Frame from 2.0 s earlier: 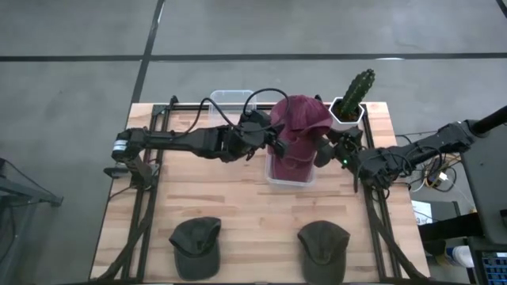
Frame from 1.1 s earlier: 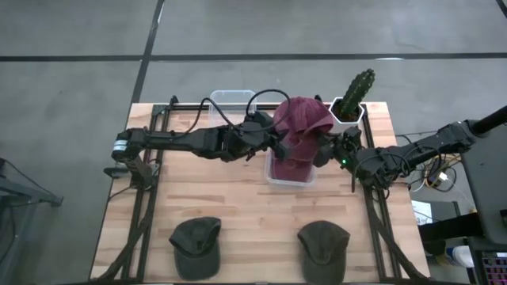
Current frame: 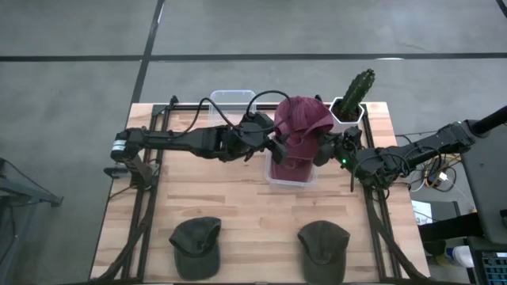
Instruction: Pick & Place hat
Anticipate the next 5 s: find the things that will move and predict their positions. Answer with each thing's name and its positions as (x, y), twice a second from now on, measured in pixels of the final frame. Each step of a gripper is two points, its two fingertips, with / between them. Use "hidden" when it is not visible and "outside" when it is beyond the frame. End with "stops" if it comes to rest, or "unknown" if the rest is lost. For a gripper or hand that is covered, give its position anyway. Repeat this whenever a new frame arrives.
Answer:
maroon cap: (303, 127) (304, 131) (292, 140) (292, 143) (292, 147) (291, 150) (291, 152) stops
robot's left gripper: (278, 124)/(286, 131) (262, 117)/(270, 126) (228, 112)/(237, 121) (211, 122)/(219, 130) (197, 122)/(205, 129) (196, 121)/(204, 130) (197, 120)/(205, 129) (199, 118)/(206, 127) stops
robot's right gripper: (316, 128)/(316, 128) (317, 131)/(317, 131) (306, 138)/(306, 138) (306, 143)/(306, 143) (306, 144)/(306, 144) (304, 145)/(307, 145) (302, 152)/(304, 152) (304, 153)/(306, 154) (311, 150)/(313, 150) (313, 147)/(315, 147) (306, 152)/(307, 152)

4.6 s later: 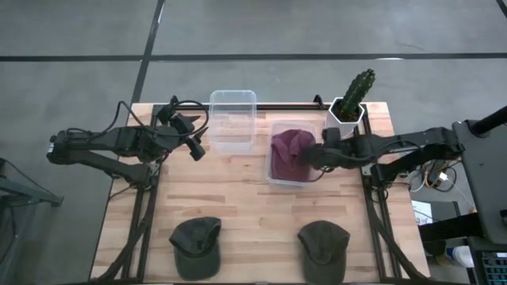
robot's left gripper: (199, 116)/(207, 125) (199, 116)/(207, 126) (201, 121)/(208, 130) (201, 121)/(208, 130) (204, 128)/(211, 136) (205, 132)/(212, 139) (207, 136)/(214, 142) stops
robot's right gripper: (312, 149)/(313, 149) (305, 154)/(306, 153) (301, 151)/(302, 151) (304, 144)/(305, 144) (309, 163)/(310, 163) (337, 219)/(338, 218) (352, 246)/(355, 245) (342, 259)/(350, 256) (340, 257)/(351, 253) (336, 255)/(348, 251) (331, 256)/(343, 253)

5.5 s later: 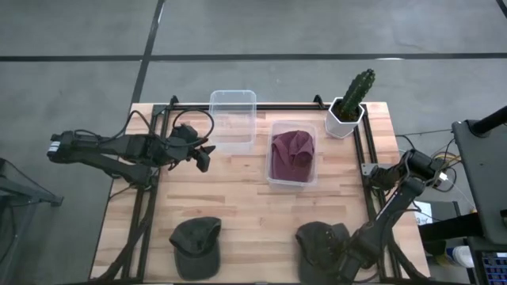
dark gray cap: (321, 253) (321, 253) (321, 253) (320, 253) (319, 255) (312, 245) (298, 215) (283, 185) (267, 136) (247, 107) (232, 102)
robot's left gripper: (208, 139)/(215, 145) (208, 140)/(215, 146) (209, 141)/(215, 147) (209, 142)/(216, 148) (210, 142)/(216, 148) (209, 142)/(216, 149) (209, 142)/(216, 149) (209, 142)/(216, 149) (197, 127)/(205, 134) (189, 120)/(197, 126) (187, 118)/(195, 124)
robot's right gripper: (330, 259)/(342, 255) (332, 263)/(345, 259) (331, 260)/(344, 257) (326, 262)/(338, 259) (333, 260)/(335, 260) (332, 259)/(332, 259) (316, 241)/(316, 241) (295, 196)/(295, 196) (279, 131)/(279, 131) (256, 110)/(256, 110) (238, 103)/(238, 103)

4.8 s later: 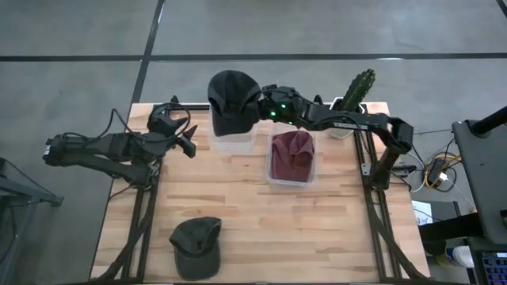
dark gray cap: (234, 102) (231, 102) (231, 104) (232, 107) (233, 109) (233, 113) (235, 117) (236, 119) (238, 121) stops
robot's right gripper: (243, 105)/(243, 105) (240, 104)/(241, 104) (243, 109)/(244, 109) (244, 110)/(246, 110) (243, 111)/(247, 111) (241, 114)/(246, 113) (245, 120)/(250, 119) (245, 121)/(250, 121) (245, 124)/(250, 123) stops

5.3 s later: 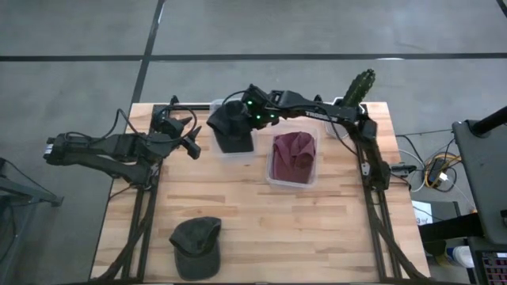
robot's left gripper: (192, 118)/(200, 125) (192, 118)/(200, 125) (192, 118)/(200, 125) (197, 129)/(204, 137) (201, 147)/(206, 155) (205, 161)/(210, 169) (193, 187)/(199, 193) (174, 216)/(182, 221) (162, 237)/(171, 242) (168, 244)/(176, 249) (170, 246)/(178, 251)
robot's right gripper: (242, 128)/(247, 127) (245, 131)/(249, 130) (244, 127)/(247, 126) (266, 131)/(268, 129) (291, 133)/(292, 131) (305, 149)/(306, 147) (308, 158)/(309, 157) (310, 162)/(310, 160) stops

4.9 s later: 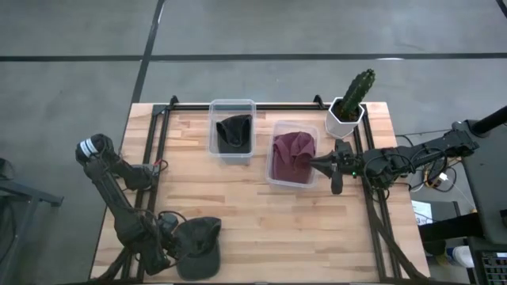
dark gray cap: (196, 248) (196, 248) (197, 248) (198, 248) (200, 248) (207, 247) (218, 217) (212, 207) (201, 204) (223, 143) (229, 107)
robot's left gripper: (169, 246)/(178, 251) (171, 250)/(180, 256) (170, 249)/(182, 256) (176, 250)/(188, 256) (180, 251)/(190, 256) (191, 249)/(191, 249) (203, 219)/(204, 220) (200, 189)/(200, 189) (181, 185)/(181, 186) (206, 136)/(206, 136) (213, 106)/(213, 106)

